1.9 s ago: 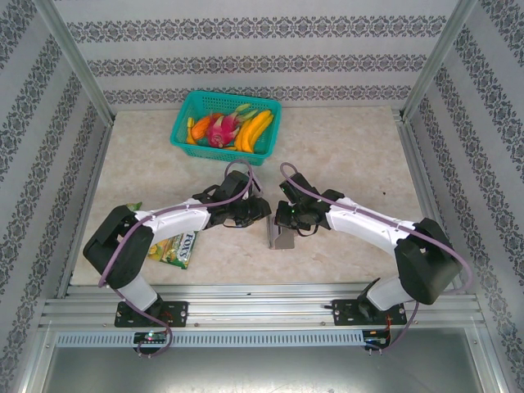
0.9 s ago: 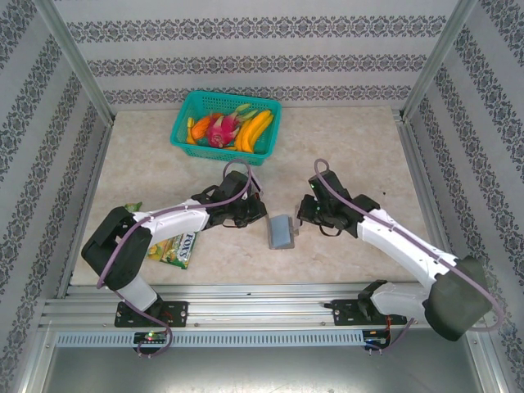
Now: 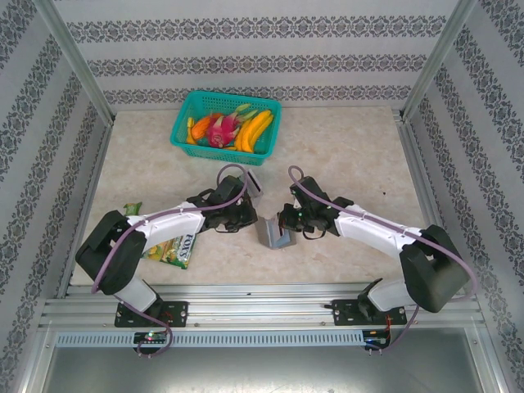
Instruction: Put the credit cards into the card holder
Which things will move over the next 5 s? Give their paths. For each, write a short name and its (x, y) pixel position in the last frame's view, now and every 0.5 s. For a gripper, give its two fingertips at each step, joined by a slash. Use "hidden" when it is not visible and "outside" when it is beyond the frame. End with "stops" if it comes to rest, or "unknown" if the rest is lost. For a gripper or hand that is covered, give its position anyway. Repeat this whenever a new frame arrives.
grey card holder wallet: (276, 233) (271, 233) stops
white card with black stripe: (278, 225) (272, 227) (266, 228) (263, 229) (263, 228) (263, 228) (273, 216) (281, 220) (287, 224) (281, 225) (287, 222)
robot's left gripper: (254, 219)/(255, 219) (237, 229)/(245, 227) (238, 214)/(249, 211) (246, 217)/(257, 212) (237, 223)/(252, 216) (240, 226)/(249, 222) (244, 227)/(245, 227) stops
robot's right gripper: (282, 222)/(282, 222) (277, 224)/(277, 224) (269, 226)/(269, 226) (266, 226)/(266, 226) (267, 225)/(267, 225) (267, 225)/(267, 225) (277, 213)/(277, 213) (287, 214)/(287, 214) (288, 222)/(288, 222) (284, 223)/(284, 223) (291, 218)/(291, 218)

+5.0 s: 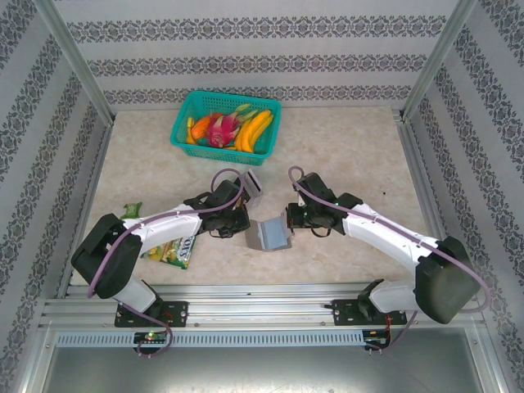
white card with black stripe: (287, 222) (286, 224) (273, 226) (261, 228) (260, 230) (264, 231) (271, 229) (268, 230) stops
robot's left gripper: (247, 225)/(247, 225) (247, 225)/(247, 225) (247, 225)/(247, 225) (245, 226)/(248, 225) (234, 231)/(248, 225) (235, 231)/(250, 225) (239, 233)/(249, 229) stops
robot's right gripper: (291, 218)/(291, 218) (288, 222)/(288, 222) (277, 224)/(277, 224) (265, 225)/(265, 225) (265, 226)/(265, 226) (270, 228)/(270, 228) (275, 223)/(275, 223) (274, 227)/(274, 227) (271, 229)/(271, 229) stops

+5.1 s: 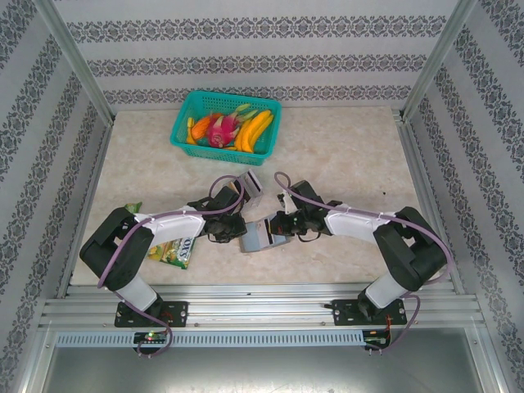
white card with black stripe: (265, 233) (260, 235) (256, 237) (253, 237) stops
robot's left gripper: (240, 233)/(243, 232) (240, 233)/(243, 232) (240, 233)/(243, 231) (240, 232)/(243, 231) (240, 232)/(243, 231) (239, 231)/(242, 230) (232, 230)/(241, 227) (227, 218)/(239, 214) (217, 197)/(228, 188) (220, 195)/(229, 187) (221, 195)/(228, 189)
robot's right gripper: (271, 230)/(271, 230) (267, 232)/(267, 232) (262, 233)/(265, 234) (261, 236)/(265, 237) (256, 237)/(260, 237) (255, 231)/(261, 232) (265, 218)/(271, 218) (263, 204)/(271, 204) (246, 182)/(254, 180) (242, 186)/(249, 184) (241, 186)/(248, 184)

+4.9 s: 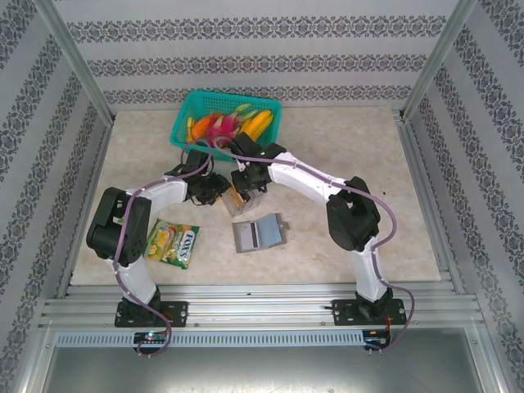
black credit card: (242, 189) (242, 189) (242, 189) (242, 189) (242, 189) (242, 189) (243, 187) (250, 180) (252, 173) (250, 170) (249, 177)
robot's left gripper: (221, 195)/(228, 188) (222, 194)/(227, 190) (223, 194)/(227, 190) (223, 194)/(227, 190) (223, 194)/(227, 190) (223, 193)/(227, 190) (223, 193)/(227, 190) (222, 192)/(228, 186) (230, 181)/(238, 171) (243, 168)/(245, 165) (243, 168)/(243, 168)
robot's right gripper: (241, 186)/(249, 184) (242, 188)/(251, 185) (242, 190)/(251, 185) (244, 187)/(252, 183) (245, 186)/(250, 184) (246, 183)/(247, 183) (244, 182)/(244, 182) (256, 174)/(256, 174) (259, 171)/(259, 171) (256, 166)/(256, 166) (259, 171)/(264, 175)

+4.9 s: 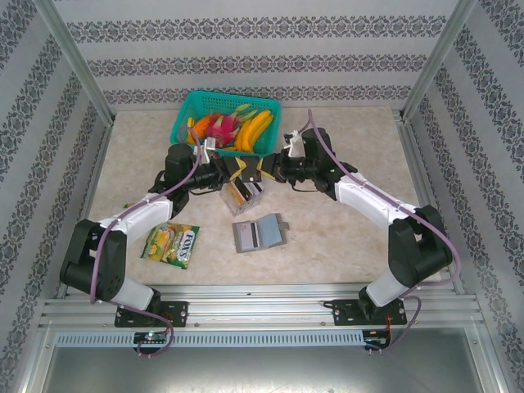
black credit card: (251, 170) (245, 209) (250, 227) (253, 233) (255, 232) (258, 232) (262, 231) (263, 231) (264, 233) stops
robot's left gripper: (244, 165)/(245, 165) (239, 204)/(239, 204) (244, 225)/(245, 225) (248, 228)/(248, 228) (250, 227)/(250, 227) (253, 227)/(253, 227) (257, 226)/(257, 226) (257, 228)/(258, 228) (260, 229)/(260, 229) (264, 229)/(268, 227) (261, 234)/(265, 232)
robot's right gripper: (258, 168)/(259, 169) (274, 209)/(275, 209) (273, 228)/(273, 228) (279, 230)/(279, 230) (277, 229)/(278, 229) (285, 226)/(288, 227) stops

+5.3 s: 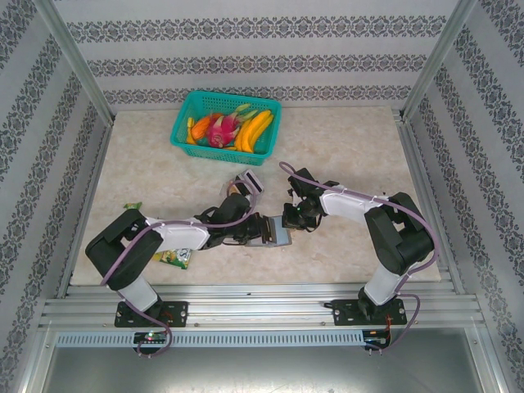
robot's left gripper: (266, 230)/(268, 229) (267, 232)/(272, 231) (258, 233)/(264, 231) (262, 231)/(268, 229) (266, 231)/(273, 229) (266, 231)/(273, 229) (258, 233)/(265, 231) (264, 230)/(272, 228) (262, 230)/(271, 229) (247, 223)/(258, 220) (212, 209)/(220, 200)
robot's right gripper: (286, 227)/(288, 227) (285, 227)/(288, 227) (285, 227)/(288, 227) (285, 226)/(288, 227) (285, 226)/(288, 227) (285, 227)/(288, 227) (285, 227)/(288, 227) (285, 227)/(288, 227) (285, 226)/(288, 226) (283, 218)/(289, 219) (253, 197)/(260, 196)

